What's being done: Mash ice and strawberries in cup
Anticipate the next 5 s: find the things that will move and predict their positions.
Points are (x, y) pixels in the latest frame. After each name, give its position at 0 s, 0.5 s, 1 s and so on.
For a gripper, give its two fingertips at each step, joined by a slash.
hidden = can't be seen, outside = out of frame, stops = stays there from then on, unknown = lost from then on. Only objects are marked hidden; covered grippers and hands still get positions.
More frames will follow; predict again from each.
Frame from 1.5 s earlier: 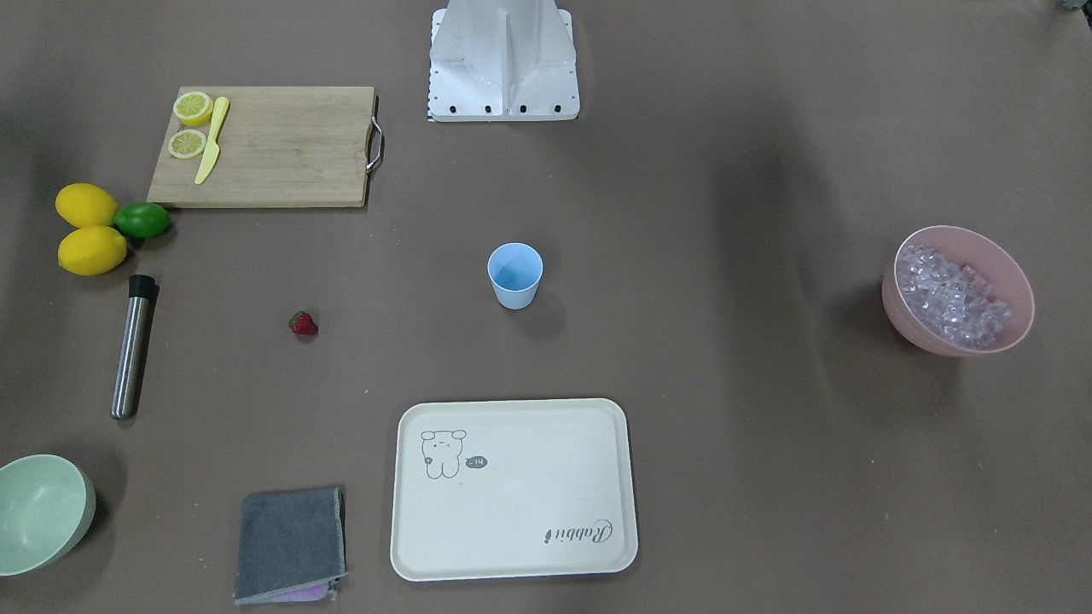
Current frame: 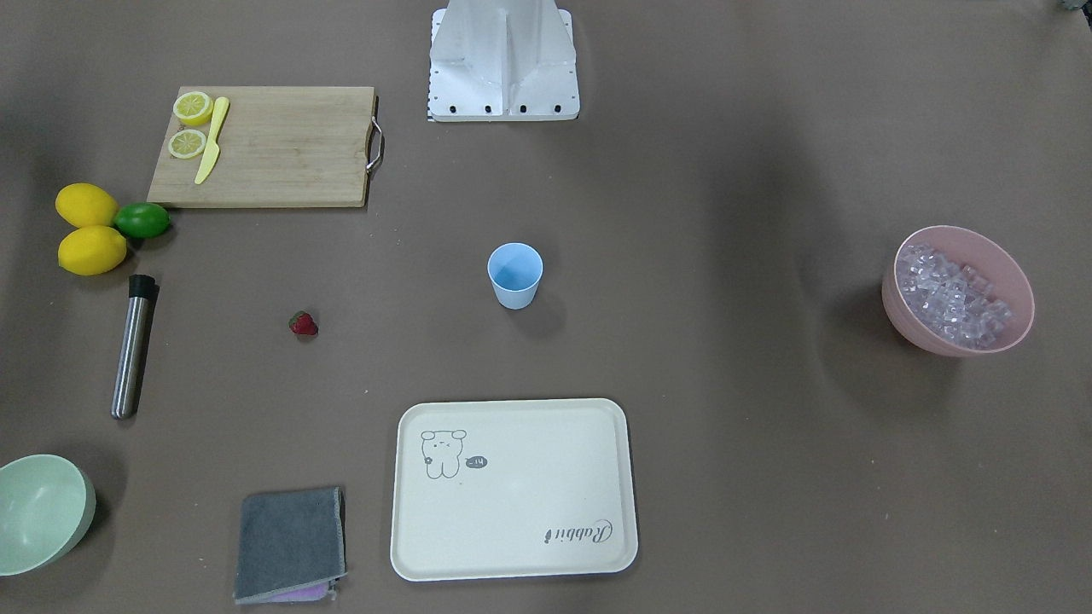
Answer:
robot's left gripper: outside outside outside outside outside outside (1087, 248)/(1018, 236) (1030, 282)/(967, 267) (1010, 301)/(949, 286) (992, 301)/(933, 286) (988, 306)/(931, 291)

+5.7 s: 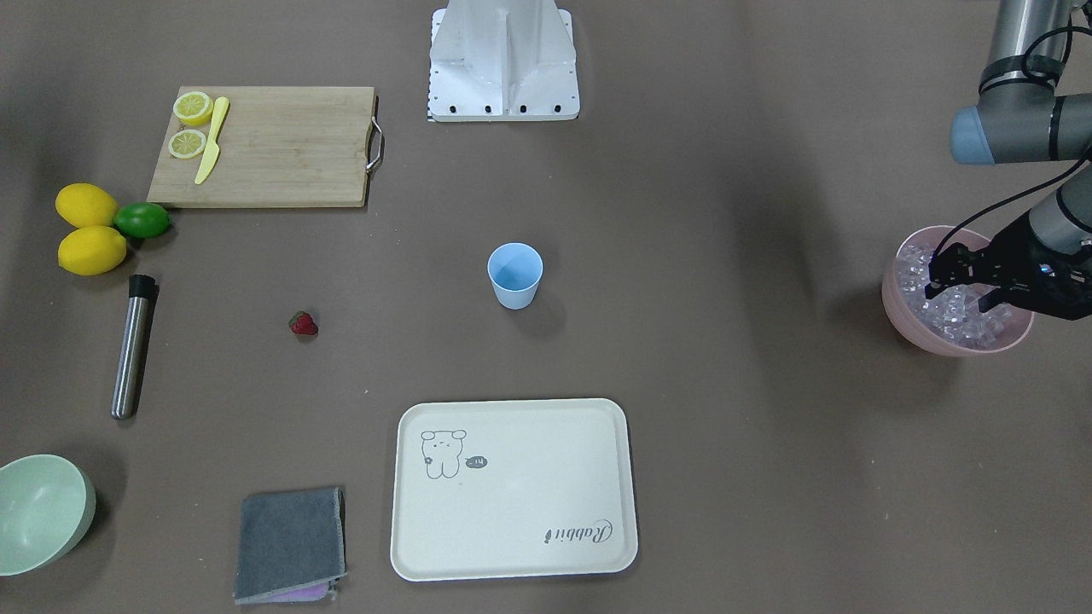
clear ice cube: (952, 302) (949, 295) (946, 287) (944, 280) (787, 255) (629, 230) (531, 229) (511, 244) (517, 262) (518, 271) (519, 278)
robot's left gripper: (980, 307)/(930, 294) (966, 306)/(932, 297) (961, 302)/(931, 294) (953, 283)/(921, 274) (812, 268)/(780, 262) (644, 238)/(612, 235) (535, 227)/(503, 225) (528, 245)/(496, 243) (534, 260)/(502, 258) (578, 265)/(515, 260) (717, 294)/(652, 277)

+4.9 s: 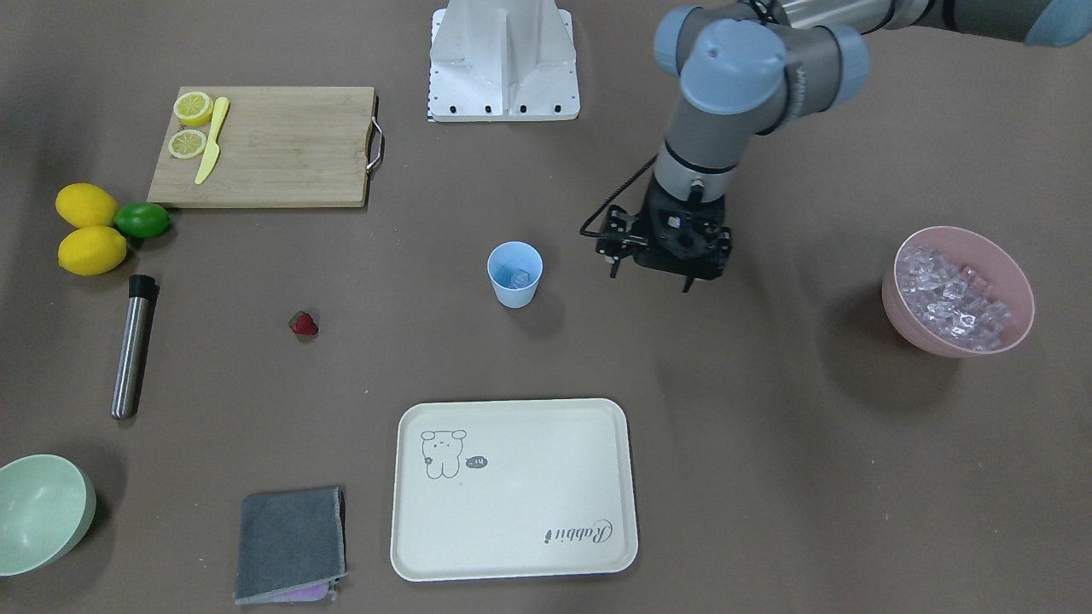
clear ice cube: (938, 292) (938, 292) (938, 292) (938, 292) (938, 292) (938, 292) (938, 292) (938, 292) (938, 291) (938, 288) (894, 279)
robot's left gripper: (692, 289)/(627, 274) (869, 295)/(801, 276) (980, 270)/(912, 263) (1000, 271)/(934, 267) (989, 282)/(929, 278) (979, 283)/(920, 279) (975, 283)/(918, 280) (970, 284)/(916, 282) (948, 286)/(931, 285) (953, 284)/(936, 283) (958, 269)/(939, 267)

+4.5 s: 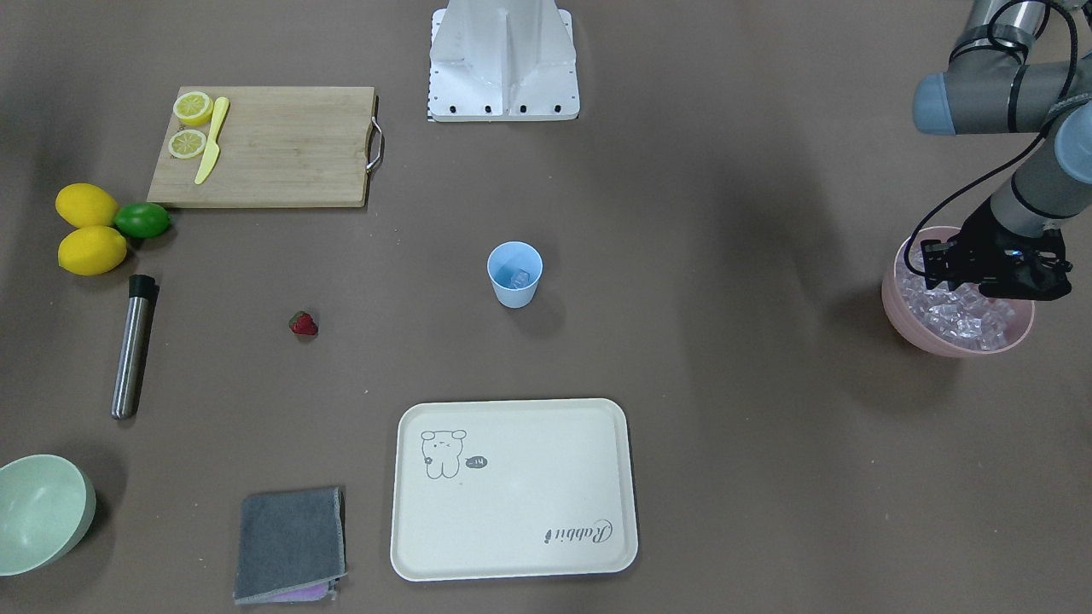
clear ice cube: (938, 288) (893, 279) (808, 270) (653, 263) (585, 265) (551, 272) (517, 278) stops
red strawberry: (304, 324) (304, 324) (304, 324) (304, 324) (304, 324) (304, 324) (304, 324) (304, 324) (304, 324) (312, 321) (343, 309)
robot's left gripper: (954, 284)/(936, 282) (958, 269)/(939, 267) (786, 266)/(767, 265) (611, 259)/(593, 259) (545, 265)/(527, 265) (534, 261)/(512, 261) (583, 258)/(522, 257) (683, 269)/(620, 267) (757, 271)/(696, 271) (794, 263)/(729, 265) (802, 262)/(735, 265)
robot's right gripper: outside outside outside outside outside (16, 234)/outside (156, 252)/(86, 276) (270, 272)/(204, 291) (309, 309)/(253, 325) (315, 320)/(270, 332) (316, 320)/(295, 326)

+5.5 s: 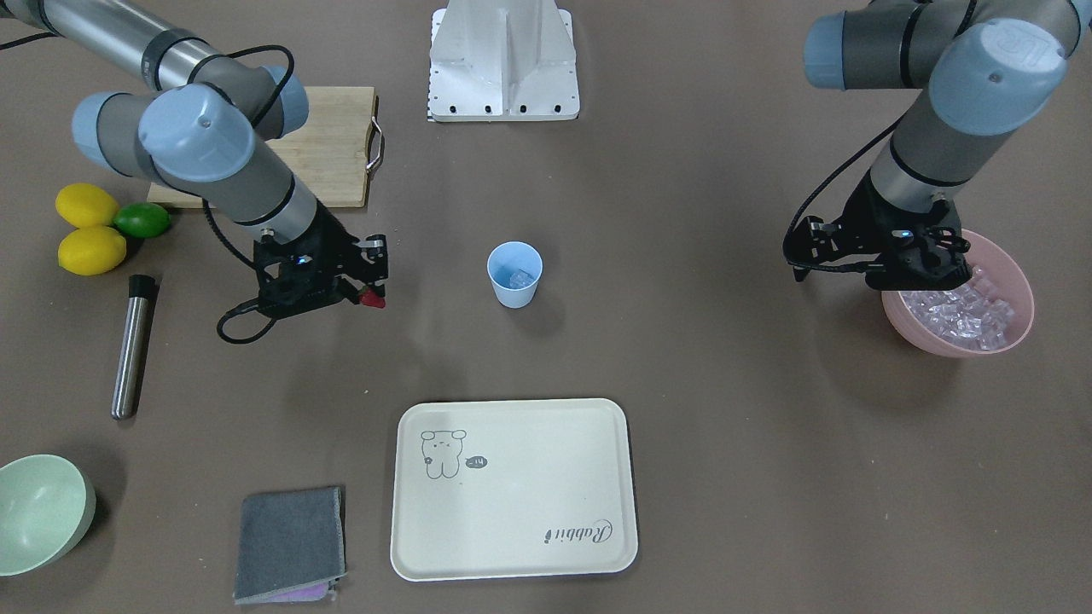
red strawberry: (372, 298) (442, 270) (507, 245) (515, 253) (518, 262) (515, 271) (510, 273) stops
robot's left gripper: (870, 276)/(799, 275) (926, 283)/(852, 280) (959, 290)/(882, 290) (991, 289)/(912, 282) (996, 286)/(918, 283) (1008, 284)/(929, 282) (1037, 282)/(957, 283) (1067, 275)/(986, 277) (1078, 276)/(998, 280) (1087, 270)/(1009, 275) (1090, 269)/(1012, 274)
robot's right gripper: (382, 295)/(361, 301) (480, 260)/(459, 266) (520, 243)/(498, 248) (527, 250)/(505, 254) (529, 260)/(507, 265) (534, 255)/(486, 265) (440, 270)/(373, 283) (272, 314)/(200, 329) (152, 332)/(77, 346) (116, 360)/(44, 368) (156, 377)/(91, 381)

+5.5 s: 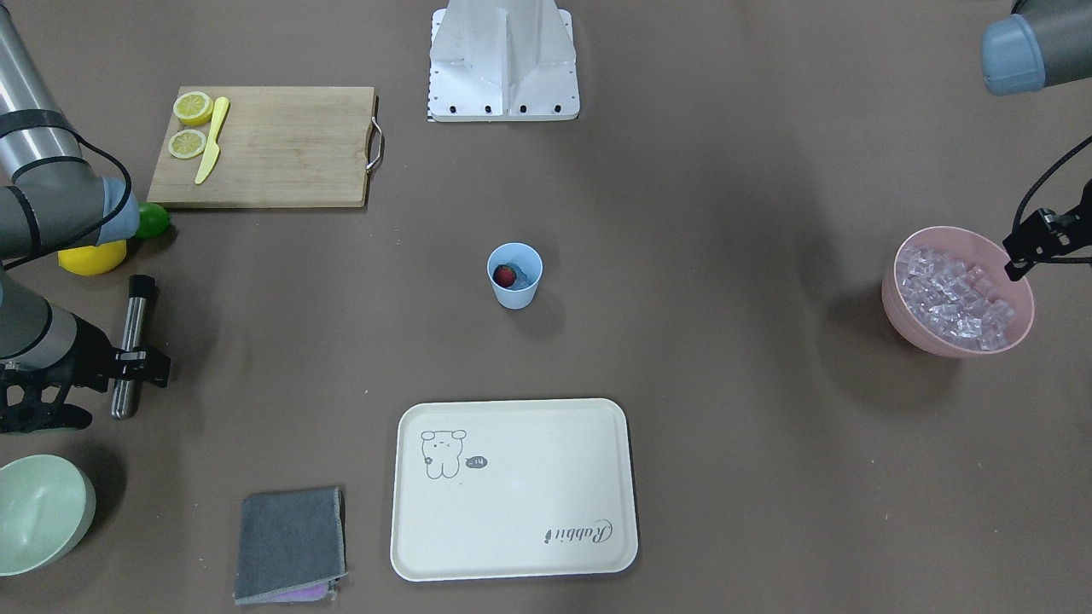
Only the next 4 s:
steel muddler with black tip: (133, 346) (142, 345) (151, 343) (205, 294) (305, 234) (413, 212) (496, 201) (505, 220) (515, 238)
robot's right gripper: (165, 381)/(108, 385) (144, 384)/(122, 386) (149, 389)/(129, 392) (208, 334)/(185, 343) (319, 230)/(294, 248) (468, 183)/(446, 202) (504, 194)/(483, 211) (527, 229)/(506, 243) (528, 235)/(508, 248)

